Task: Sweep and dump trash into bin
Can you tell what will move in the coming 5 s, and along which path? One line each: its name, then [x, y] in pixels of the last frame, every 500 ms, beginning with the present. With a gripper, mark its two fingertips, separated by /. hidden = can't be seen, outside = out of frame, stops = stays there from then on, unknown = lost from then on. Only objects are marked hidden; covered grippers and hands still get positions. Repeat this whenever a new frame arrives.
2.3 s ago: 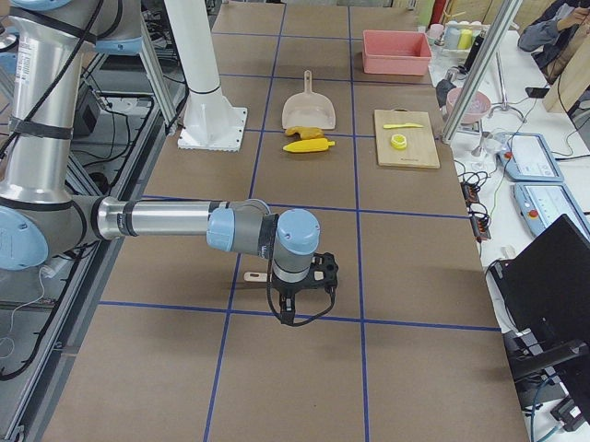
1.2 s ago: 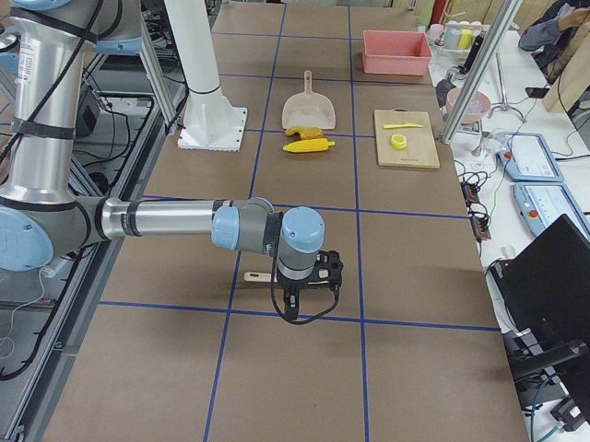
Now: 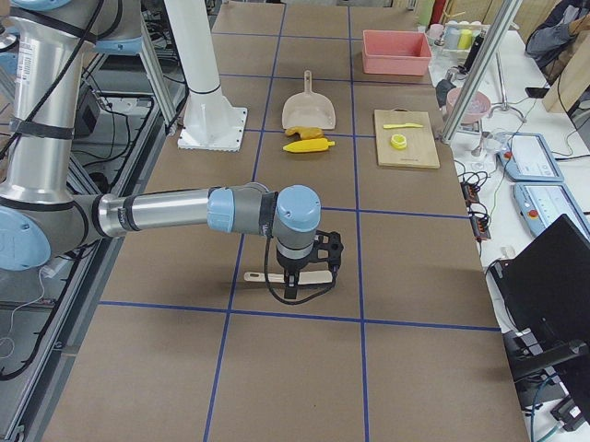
robot's left gripper: [348, 2]/[343, 9] [349, 15]/[341, 21] [346, 34]/[330, 37] [338, 51]/[320, 52] [329, 62]/[310, 63] [319, 74]/[299, 74] [313, 82]/[295, 81] [314, 82]/[296, 82] [315, 85]/[297, 85] [315, 88]/[296, 88] [314, 91]/[297, 90]
robot's right gripper: [291, 259]/[289, 291] [279, 257]/[276, 288] [269, 260]/[265, 289] [267, 270]/[263, 300] [262, 271]/[259, 299] [261, 270]/[259, 297] [262, 272]/[260, 297] [264, 270]/[263, 288] [263, 274]/[263, 283] stops

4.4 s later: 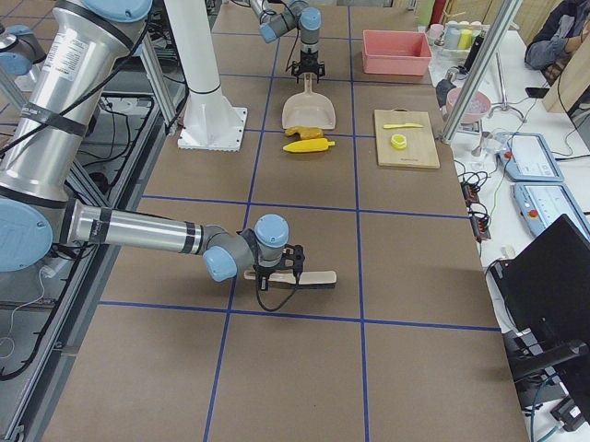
beige hand brush: [295, 278] [294, 277] [300, 260] [308, 234] [317, 208] [325, 199] [332, 193] [339, 186] [345, 179] [350, 173] [352, 163]
robot's right gripper: [263, 273]/[262, 284] [262, 275]/[261, 282] [263, 271]/[262, 279] [265, 258]/[266, 266] [281, 216]/[283, 223] [294, 195]/[296, 201] [302, 191]/[303, 197] [305, 191]/[306, 197] [308, 188]/[310, 194] [316, 181]/[318, 187] [321, 165]/[322, 171]

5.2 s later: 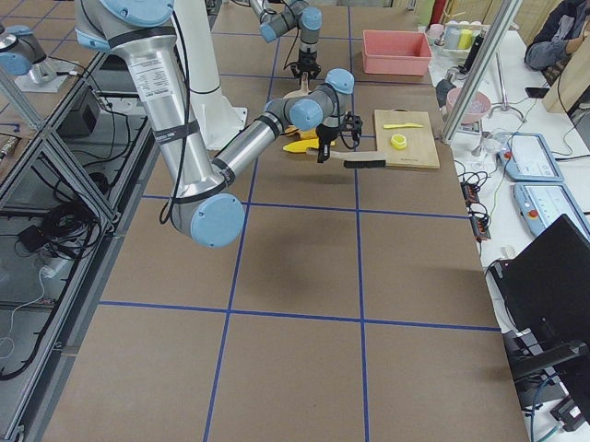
beige hand brush: [351, 157] [335, 150] [319, 143] [312, 144] [305, 145] [299, 146] [300, 146] [300, 146] [298, 145] [293, 142] [287, 137]
robot's right gripper: [318, 155]/[318, 161] [300, 144]/[300, 149] [293, 145]/[294, 151] [284, 149]/[285, 155] [274, 144]/[275, 150] [273, 147]/[274, 153] [275, 143]/[275, 149] [277, 139]/[276, 145] [275, 137]/[274, 143] [269, 135]/[268, 141] [263, 131]/[263, 137]

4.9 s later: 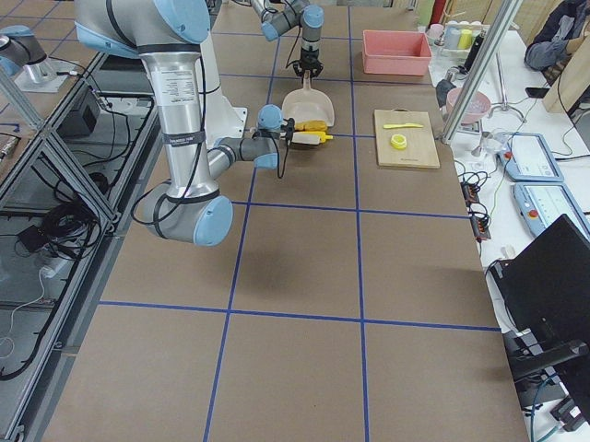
beige hand brush: [287, 137] [288, 133] [289, 129] [289, 125] [293, 121] [296, 117] [299, 122] [293, 125] stops
yellow corn cob: [308, 137] [308, 134] [309, 130] [309, 126] [309, 126] [309, 126] [309, 126] [309, 125] [309, 123] [310, 120] [311, 116]
tan ginger root: [301, 126] [302, 123] [304, 120] [306, 117] [306, 116] [306, 116] [306, 116] [306, 116] [306, 116] [306, 113] [305, 108]
brown potato: [316, 126] [318, 122] [320, 118] [322, 114] [322, 114] [323, 113] [323, 113] [323, 113] [323, 113] [323, 111] [321, 105]
robot's right gripper: [264, 132]/[263, 138] [264, 125]/[263, 131] [266, 121]/[265, 127] [268, 117]/[267, 123] [270, 113]/[270, 119] [274, 110]/[274, 117] [279, 114]/[278, 120] [267, 122]/[267, 128] [264, 129]/[265, 134] stops

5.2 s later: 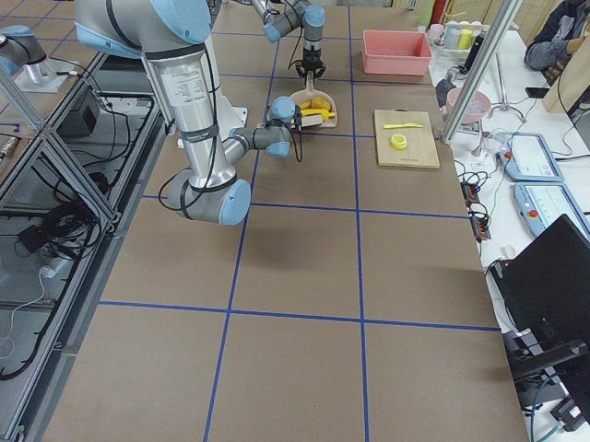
beige hand brush: [292, 123] [294, 118] [294, 117] [294, 116] [306, 115] [318, 113] [330, 111] [350, 137] [346, 164] [339, 191] [331, 210]
beige dustpan: [311, 106] [311, 105] [311, 104] [311, 103] [313, 97] [316, 90] [319, 83] [331, 62] [339, 43] [347, 24] [356, 11]
yellow corn cob: [312, 114] [312, 113] [312, 112] [312, 111] [314, 104] [317, 97] [320, 90] [331, 69] [339, 48] [347, 29] [356, 14]
tan ginger root: [305, 106] [305, 105] [305, 104] [305, 102] hidden hidden hidden [328, 60] [335, 43] [343, 24] [348, 12]
brown potato: [320, 103] [320, 102] [319, 101] [319, 100] hidden hidden hidden [339, 57] [346, 41] [353, 22] [358, 10]
robot's left gripper: [310, 90]/[304, 90] [310, 90]/[304, 90] [311, 89]/[304, 89] [311, 88]/[304, 88] [312, 86]/[305, 86] [312, 83]/[306, 83] [317, 75]/[311, 75] [325, 58]/[319, 59] [332, 37]/[326, 37] [340, 20]/[333, 21] [343, 10]/[337, 10]
robot's right gripper: [268, 125]/[269, 131] [270, 120]/[270, 126] [270, 119]/[270, 125] [269, 118]/[270, 124] [269, 113]/[270, 119] [277, 106]/[277, 112] [297, 105]/[296, 111] [315, 127]/[315, 134] [318, 162]/[318, 170] [307, 188]/[306, 196] [297, 205]/[297, 213]

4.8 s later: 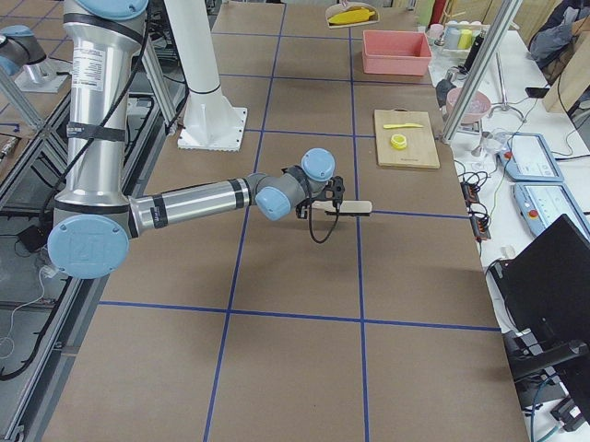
beige hand brush: [334, 207] [327, 215] [321, 223] [318, 232] [316, 240] [312, 246] [310, 251] [310, 255] stops
beige dustpan: [351, 13] [363, 8] [375, 3] [378, 5] [382, 8] [381, 16] [381, 21] [381, 23] [382, 23] stops
yellow corn cob: [351, 17] [363, 11] [375, 6] [378, 10] [382, 14] [381, 23] [381, 29] [381, 32] hidden hidden hidden
tan ginger root: [348, 12] hidden hidden hidden [373, 9] [371, 17] [371, 21] [372, 24] [373, 29] [374, 32] [376, 32]
brown potato: [358, 10] hidden hidden hidden [385, 6] [386, 14] [387, 19] [388, 21] [391, 27] [395, 31] [397, 31]
robot's left gripper: [341, 14]/[335, 15] [348, 5]/[343, 5] [362, 1]/[356, 1] [368, 1]/[362, 1] [370, 4]/[365, 5] [371, 8]/[365, 8] [373, 10]/[367, 10] [375, 9]/[369, 9] [376, 7]/[370, 7] [379, 4]/[373, 4] [383, 2]/[377, 2]
robot's right gripper: [300, 201]/[300, 208] [293, 211]/[293, 219] [287, 223]/[288, 231] [284, 229]/[284, 236] [282, 237]/[282, 244] [276, 241]/[275, 249] [277, 246]/[276, 253] [277, 251]/[277, 258] stops

